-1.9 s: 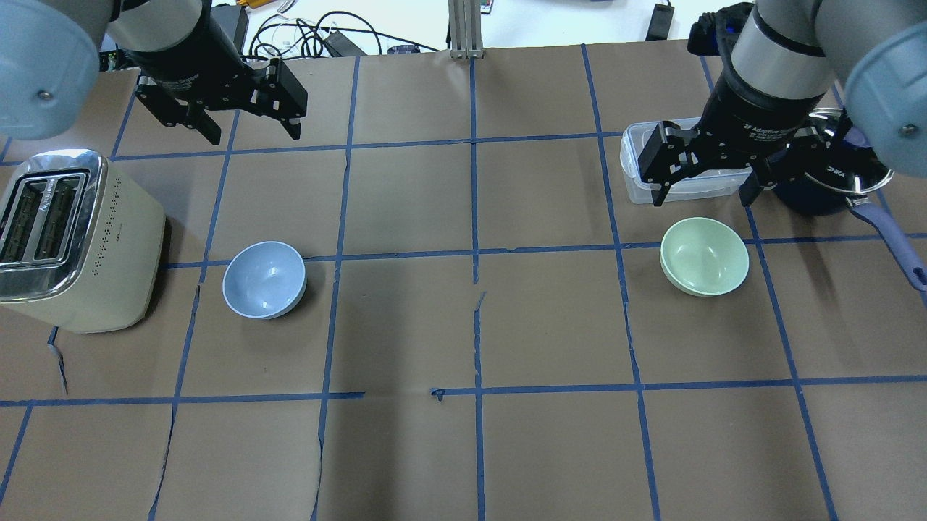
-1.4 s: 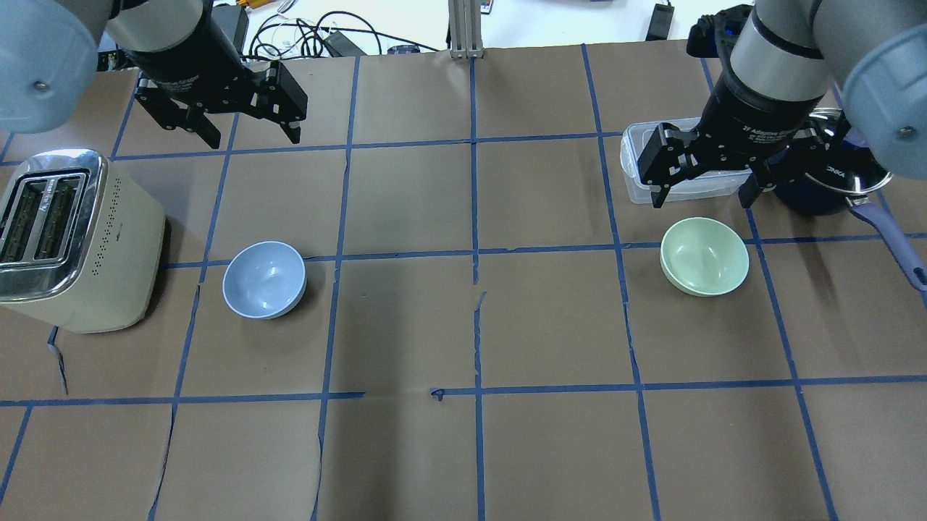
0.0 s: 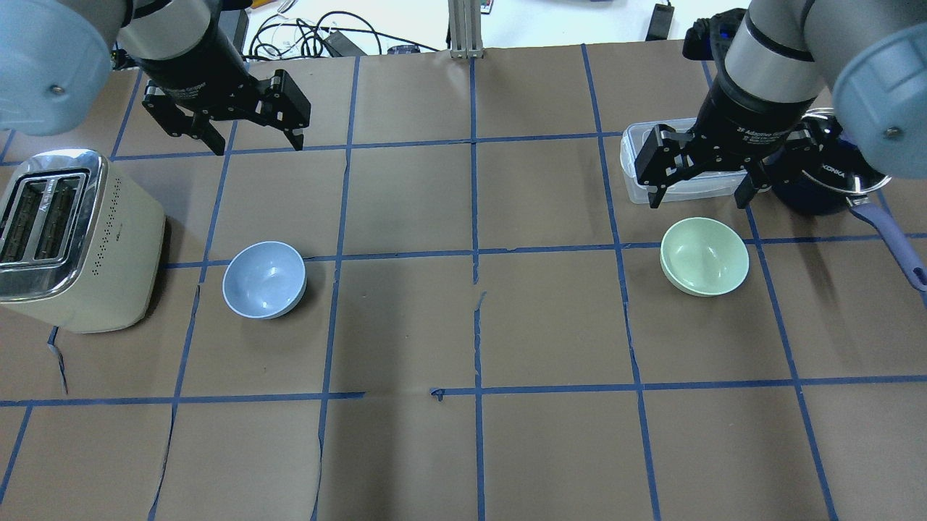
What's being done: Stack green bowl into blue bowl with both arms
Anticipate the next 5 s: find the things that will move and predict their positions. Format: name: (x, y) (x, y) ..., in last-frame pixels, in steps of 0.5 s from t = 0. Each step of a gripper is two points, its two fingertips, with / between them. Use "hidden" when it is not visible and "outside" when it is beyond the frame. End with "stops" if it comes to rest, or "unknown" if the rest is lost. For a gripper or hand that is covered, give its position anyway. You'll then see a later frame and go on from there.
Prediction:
blue bowl: (265, 281) (265, 281) (265, 281) (265, 281) (283, 268) (305, 253) (327, 238) (409, 223) (455, 213) (472, 214) (480, 219)
robot's left gripper: (220, 151)/(294, 147) (207, 172)/(277, 168) (200, 249)/(258, 247) (201, 280)/(253, 280) (212, 279)/(255, 278) (239, 279)/(245, 279) (284, 249)/(287, 249) (380, 237)/(382, 236) (422, 223)/(424, 222) (442, 229)/(444, 228) (431, 223)/(444, 219)
robot's right gripper: (654, 202)/(733, 202) (654, 202)/(732, 202) (653, 206)/(731, 206) (653, 207)/(730, 207) (656, 209)/(734, 209) (656, 213)/(734, 214) (648, 232)/(719, 230) (663, 229)/(722, 221) (662, 245)/(714, 236) (654, 255)/(704, 245) (650, 259)/(688, 251)

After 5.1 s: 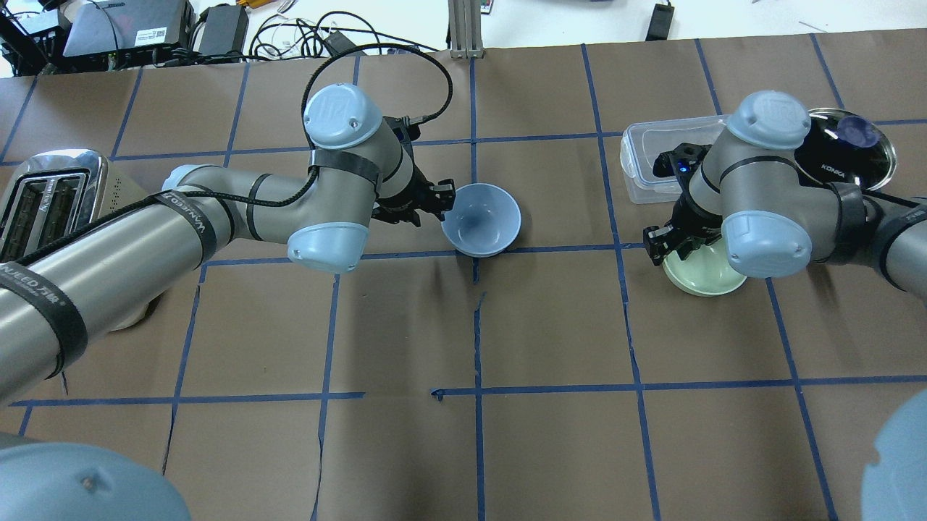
green bowl: (704, 256) (668, 228) (631, 200) (563, 187) (508, 189) (489, 204) (478, 217) stops
robot's left gripper: (425, 221)/(442, 216) (360, 189)/(414, 181) (276, 157)/(342, 155) (242, 158)/(312, 154) (238, 161)/(309, 158) (235, 168)/(306, 164) (238, 173)/(308, 170) (237, 171)/(308, 168) (223, 164)/(296, 162) (232, 164)/(304, 160) (232, 163)/(304, 159)
robot's right gripper: (652, 259)/(685, 252) (663, 245)/(666, 244) (604, 201)/(608, 200) (517, 183)/(520, 183) (458, 193)/(461, 193) (441, 212)/(445, 212) (432, 209)/(465, 207) (499, 159)/(559, 156) (589, 136)/(660, 137) (627, 157)/(703, 157) (656, 169)/(733, 169)

